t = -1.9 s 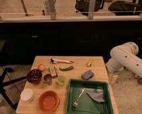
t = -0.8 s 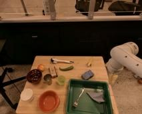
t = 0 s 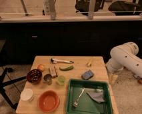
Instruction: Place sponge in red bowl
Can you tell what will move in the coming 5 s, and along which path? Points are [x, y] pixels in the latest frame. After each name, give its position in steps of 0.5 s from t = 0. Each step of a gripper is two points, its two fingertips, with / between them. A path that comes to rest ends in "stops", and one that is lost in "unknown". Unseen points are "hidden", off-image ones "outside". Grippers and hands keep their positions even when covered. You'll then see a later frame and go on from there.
robot's right gripper: [109, 83]/[105, 67] [108, 81]/[102, 65] [102, 78]/[94, 64] [100, 79]/[91, 65] [100, 79]/[90, 66] [98, 79]/[87, 68] [97, 80]/[87, 69] [95, 78]/[86, 67] [93, 78]/[85, 68] [90, 80]/[84, 72] [87, 78]/[85, 76]

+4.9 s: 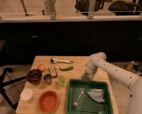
blue sponge: [87, 76] [87, 74] [84, 72] [79, 75] [72, 82] [72, 83] [69, 85] [58, 89] [49, 98] [46, 101] [45, 102]
robot's right gripper: [87, 78]/[85, 75] [87, 74]/[87, 73] [86, 72]/[85, 71] [79, 74]/[78, 74] [73, 81]/[72, 81] [72, 82]/[71, 82] [71, 83]/[70, 83] [58, 88]/[58, 87] [49, 95]/[48, 95] [44, 102]/[43, 101] [44, 102]/[43, 102]

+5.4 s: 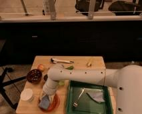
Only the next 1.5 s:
robot's right gripper: [44, 102]/[43, 102] [45, 102]/[43, 102] [47, 104]/[40, 101] [52, 105]/[36, 99]

